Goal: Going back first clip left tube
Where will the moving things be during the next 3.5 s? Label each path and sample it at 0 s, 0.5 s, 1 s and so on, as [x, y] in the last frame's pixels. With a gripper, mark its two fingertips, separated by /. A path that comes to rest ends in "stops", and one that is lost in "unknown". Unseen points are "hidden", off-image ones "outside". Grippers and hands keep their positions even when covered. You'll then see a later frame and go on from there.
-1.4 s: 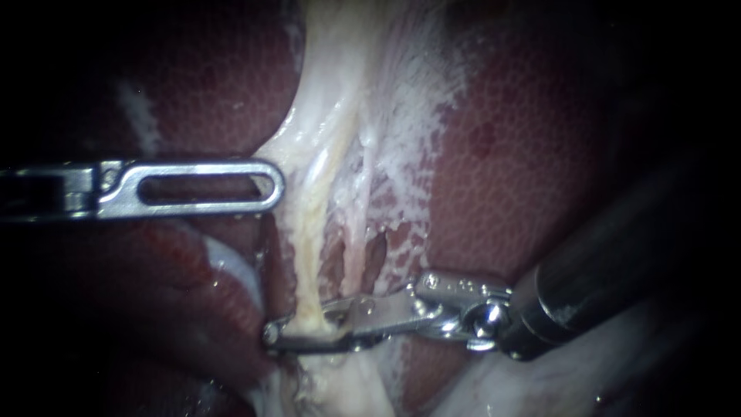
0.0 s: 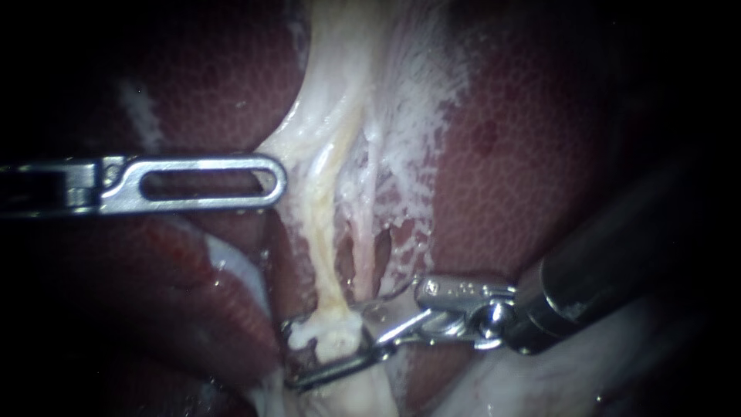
white surgical clip: [324, 328] [324, 326] [324, 324] [324, 322] [328, 322] [331, 321] stops
pale yellowish duct with gallbladder neck: [324, 171] [325, 171] [325, 171] [325, 171] [332, 171] [338, 171] [343, 171] [347, 171]
left gripper: [286, 181]/[281, 184] [287, 181]/[282, 185] [288, 182]/[283, 186] [288, 183]/[284, 186] [299, 189]/[294, 193] [309, 195]/[304, 199] [319, 200]/[314, 203] [326, 202]/[322, 205]
right gripper: [286, 328]/[289, 385] [332, 292]/[337, 357] [377, 256]/[384, 330] [423, 220]/[431, 302] [441, 209]/[449, 293] [459, 198]/[467, 284] [470, 191]/[478, 279] [469, 190]/[477, 279]

